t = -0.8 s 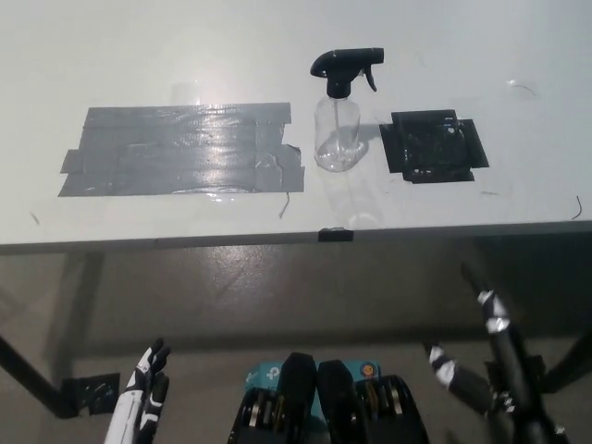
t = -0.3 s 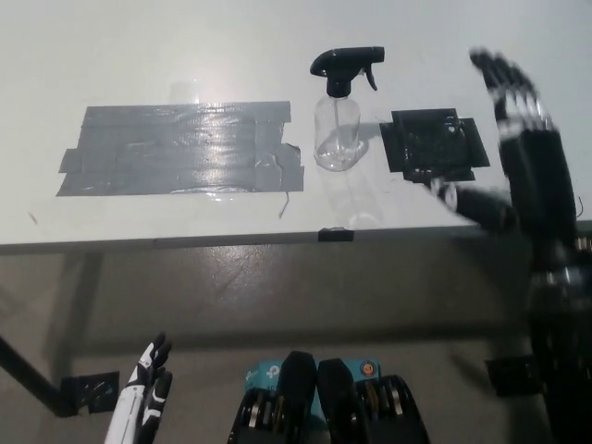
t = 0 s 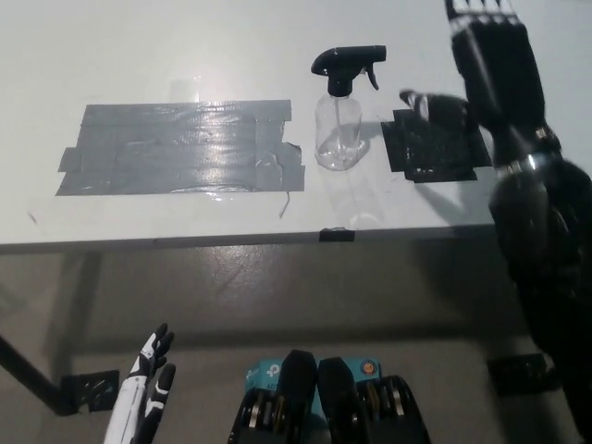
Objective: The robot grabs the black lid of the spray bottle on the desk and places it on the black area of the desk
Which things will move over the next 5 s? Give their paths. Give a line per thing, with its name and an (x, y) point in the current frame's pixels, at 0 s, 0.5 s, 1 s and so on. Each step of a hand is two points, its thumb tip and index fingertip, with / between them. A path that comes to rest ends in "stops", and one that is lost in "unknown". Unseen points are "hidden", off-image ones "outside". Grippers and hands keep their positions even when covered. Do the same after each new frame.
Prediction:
black spray lid with tube: (344, 70) (344, 70) (344, 70) (344, 70) (344, 70) (344, 70) (344, 70) (342, 73) (335, 72) (330, 43) hidden
left robot hand: (170, 365)/(165, 325) (173, 362)/(166, 320) (176, 350)/(169, 306) (177, 349)/(170, 306) (178, 349)/(170, 305) (177, 346)/(170, 303) (179, 346)/(168, 301) (181, 350)/(167, 305) (181, 354)/(168, 307) (181, 356)/(171, 306) (184, 365)/(176, 315)
right robot hand: (401, 94)/(439, 0) (382, 81)/(393, 0) (372, 85)/(376, 0) (363, 95)/(358, 0) (358, 104)/(345, 0) (361, 104)/(346, 3) (358, 97)/(342, 1) (356, 85)/(340, 29) (350, 77)/(327, 43) (343, 46)/(319, 12) (359, 6)/(342, 0)

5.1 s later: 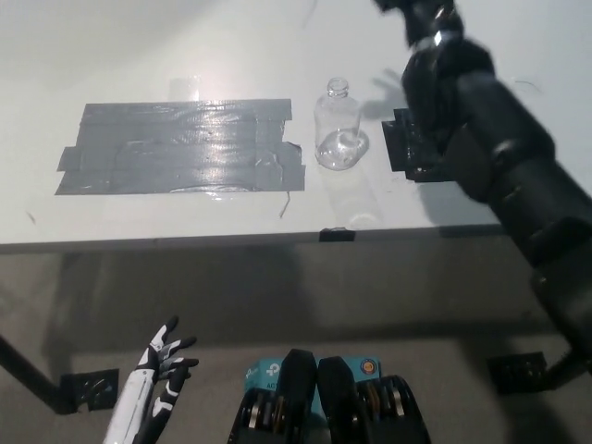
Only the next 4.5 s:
black spray lid with tube: hidden hidden (512, 19) (489, 103) (480, 130) stops
left robot hand: (184, 367)/(177, 317) (185, 373)/(175, 324) (179, 373)/(168, 323) (180, 375)/(163, 324) (177, 383)/(156, 333) (182, 380)/(154, 329) (176, 348)/(158, 296) (172, 330)/(161, 279) (170, 337)/(161, 288) (169, 341)/(161, 292)
right robot hand: (364, 0)/(347, 0) outside (512, 39)/(520, 10) (483, 118)/(508, 61) (467, 135)/(495, 73) (453, 102)/(496, 28) (456, 106)/(513, 7) (435, 221)/(497, 110) (402, 321)/(448, 223) (388, 341)/(423, 254)

